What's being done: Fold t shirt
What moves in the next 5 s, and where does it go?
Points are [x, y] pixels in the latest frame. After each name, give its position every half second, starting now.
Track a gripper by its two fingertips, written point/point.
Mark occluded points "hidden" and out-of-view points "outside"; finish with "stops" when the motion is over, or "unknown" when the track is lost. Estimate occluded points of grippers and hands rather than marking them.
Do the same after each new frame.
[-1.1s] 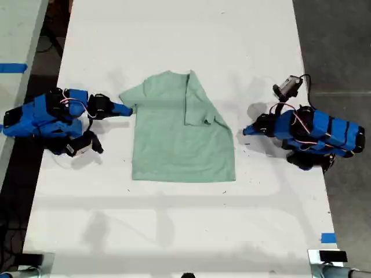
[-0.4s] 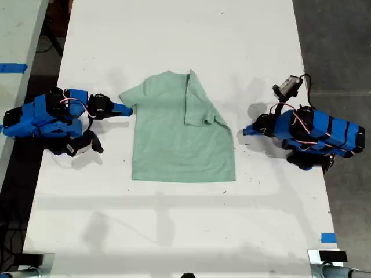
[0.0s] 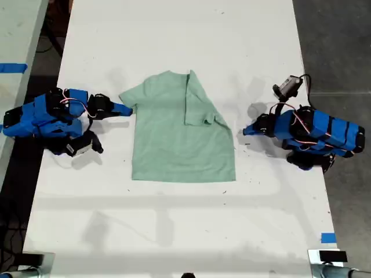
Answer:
robot's left gripper: [131, 116]/[131, 116] [128, 104]/[129, 103] [127, 81]/[135, 80] [126, 97]/[127, 97] [149, 80]/[149, 80] [176, 99]/[184, 99] [145, 87]/[145, 87] [134, 121]/[134, 121] [131, 115]/[131, 115] stops

